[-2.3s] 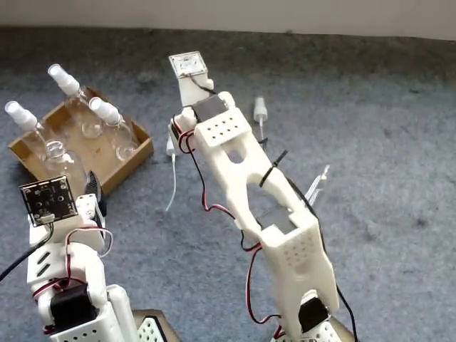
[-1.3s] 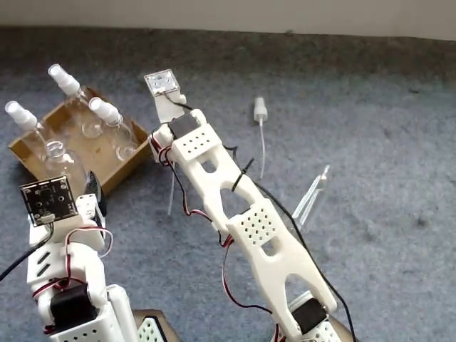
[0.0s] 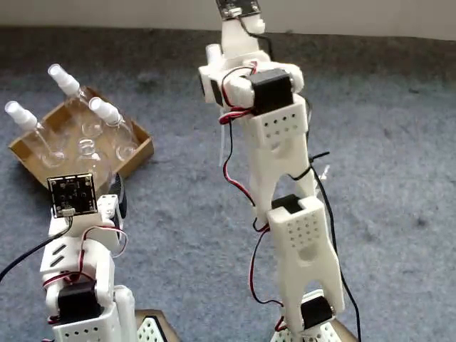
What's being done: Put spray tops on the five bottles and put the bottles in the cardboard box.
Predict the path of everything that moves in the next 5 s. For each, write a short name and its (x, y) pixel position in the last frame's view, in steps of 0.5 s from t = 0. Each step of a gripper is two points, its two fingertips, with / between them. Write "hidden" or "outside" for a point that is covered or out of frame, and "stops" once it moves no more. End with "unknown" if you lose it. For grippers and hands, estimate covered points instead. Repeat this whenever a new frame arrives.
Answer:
clear plastic bottle: (93, 171) (127, 175) (171, 183) (223, 193) (249, 209) (257, 219) (261, 230) (256, 224) stops
white spray top with tube: (217, 75) (267, 42) (306, 56) (337, 101) (325, 105) (321, 109) (327, 109) (328, 125) (322, 123) stops
left gripper: (77, 173)/(118, 172) (112, 173)/(153, 178) (157, 176)/(198, 187) (208, 180)/(250, 199) (235, 192)/(275, 218) (243, 202)/(281, 231) (249, 212)/(284, 242) (242, 207)/(280, 236) stops
right gripper: (208, 67)/(229, 64) (252, 32)/(283, 30) (287, 50)/(324, 48) (317, 102)/(356, 102) (307, 106)/(342, 104) (303, 108)/(337, 106) (309, 108)/(345, 104) (310, 125)/(345, 120) (305, 121)/(338, 118) stops

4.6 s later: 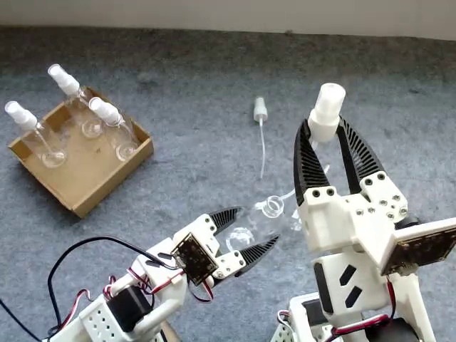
clear plastic bottle: (256, 224) (256, 224) (255, 224) (255, 224) (255, 223) (253, 222) (251, 224) (247, 212) (247, 209) (249, 210) (252, 214)
white spray top with tube: (323, 121) (323, 121) (300, 127) (290, 141) (281, 165) (276, 180) (286, 190) (275, 183) (273, 180) (275, 181) (274, 186)
left gripper: (242, 207)/(280, 236) (242, 207)/(280, 236) (241, 207)/(278, 235) (241, 207)/(278, 235) (240, 206)/(277, 235) (239, 206)/(275, 233) (239, 207)/(275, 235) (232, 197)/(271, 222) (231, 194)/(271, 218) (233, 194)/(274, 219) (237, 198)/(277, 223)
right gripper: (306, 120)/(340, 116) (306, 120)/(340, 116) (282, 128)/(316, 121) (274, 142)/(306, 135) (267, 167)/(296, 160) (263, 181)/(292, 175) (268, 187)/(307, 179) (286, 204)/(323, 187) (305, 164)/(342, 155) (312, 141)/(337, 138) (297, 149)/(303, 149)

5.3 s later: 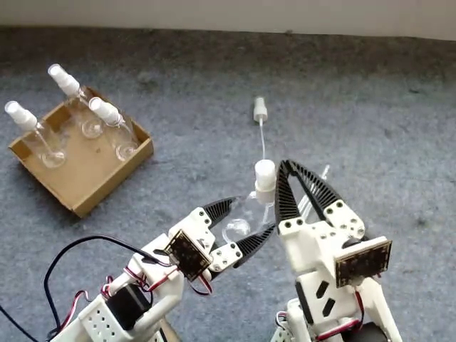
clear plastic bottle: (252, 214) (246, 205) (225, 185) (215, 175) (210, 169) (214, 171) (218, 176) (223, 180) (223, 180) (212, 172) (197, 162)
white spray top with tube: (265, 187) (258, 178) (232, 156) (216, 146) (206, 144) (209, 147) (214, 152) (219, 154) (219, 154) (204, 148) (189, 139)
left gripper: (237, 197)/(276, 223) (229, 188)/(271, 211) (208, 168)/(254, 185) (196, 157)/(244, 172) (191, 152)/(241, 164) (195, 153)/(245, 166) (199, 157)/(252, 172) (203, 160)/(254, 175) (203, 160)/(254, 175) (193, 155)/(245, 169) (178, 148)/(232, 156)
right gripper: (283, 161)/(289, 160) (289, 190)/(295, 189) (284, 203)/(290, 202) (261, 196)/(265, 196) (224, 199)/(229, 197) (206, 205)/(211, 203) (207, 203)/(212, 200) (229, 190)/(234, 187) (222, 194)/(227, 191) (210, 186)/(215, 183) (190, 193)/(195, 190)

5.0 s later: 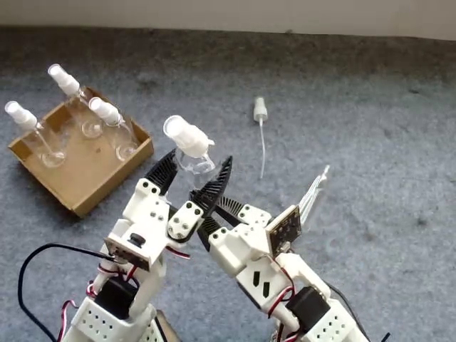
clear plastic bottle: (197, 162) (196, 161) (195, 161) (199, 166) (203, 167) (205, 166) (186, 164) (152, 158) (133, 154) (98, 155) (90, 155)
white spray top with tube: (189, 139) (188, 138) (188, 138) (181, 158) (175, 177) (171, 186) (160, 175) (128, 163) (120, 139) (85, 135) (74, 132)
left gripper: (178, 148)/(232, 156) (177, 147)/(230, 155) (177, 147)/(228, 156) (181, 151)/(231, 159) (191, 149)/(235, 162) (196, 146)/(236, 163) (172, 149)/(215, 156) (135, 147)/(185, 147) (108, 144)/(162, 144) (73, 152)/(118, 150) (68, 152)/(108, 149)
right gripper: (190, 193)/(195, 190) (190, 193)/(195, 190) (190, 194)/(195, 191) (201, 189)/(206, 187) (212, 181)/(217, 179) (218, 176)/(223, 174) (215, 183)/(220, 181) (212, 192)/(217, 191) stops

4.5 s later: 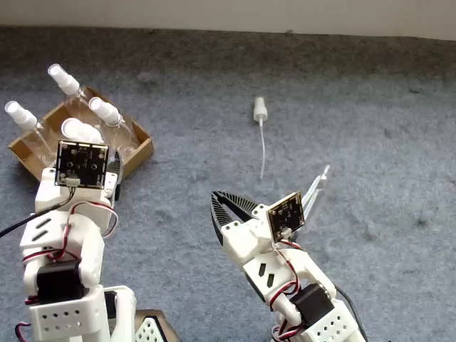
clear plastic bottle: (98, 155) (90, 155) (82, 155) (80, 154) (81, 153) (81, 152) (81, 151) (81, 149) (82, 147) stops
white spray top with tube: (85, 135) (74, 132) (64, 128) (58, 129) (57, 133) (56, 134) (56, 136) (57, 134) (60, 131) (62, 128) (64, 125)
left gripper: (73, 152)/(118, 150) (68, 152)/(108, 149) (63, 152)/(99, 149) (61, 153)/(96, 148) (61, 153)/(96, 147) (61, 152)/(95, 144) (61, 150)/(94, 142) (62, 148)/(95, 139) (64, 145)/(96, 137) (65, 143)/(98, 135) (67, 143)/(100, 136)

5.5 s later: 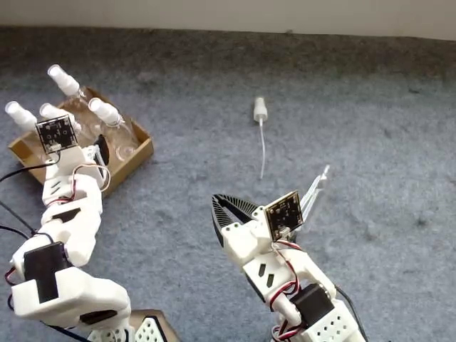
left gripper: (66, 141)/(102, 135) (68, 143)/(108, 137) (68, 143)/(108, 137) (67, 141)/(107, 134) (66, 139)/(104, 131) (66, 139)/(105, 133) (63, 143)/(105, 136) (61, 151)/(108, 148) (57, 165)/(110, 160) (71, 187)/(132, 190) (80, 199)/(145, 207)
right gripper: (212, 196)/(217, 194) (212, 196)/(217, 194) (212, 196)/(217, 194) (212, 196)/(217, 194) (212, 196)/(217, 194) (212, 196)/(217, 194) (212, 196)/(217, 194) (212, 196)/(217, 194) (212, 196)/(217, 194) (233, 185)/(238, 184) (246, 179)/(250, 177)

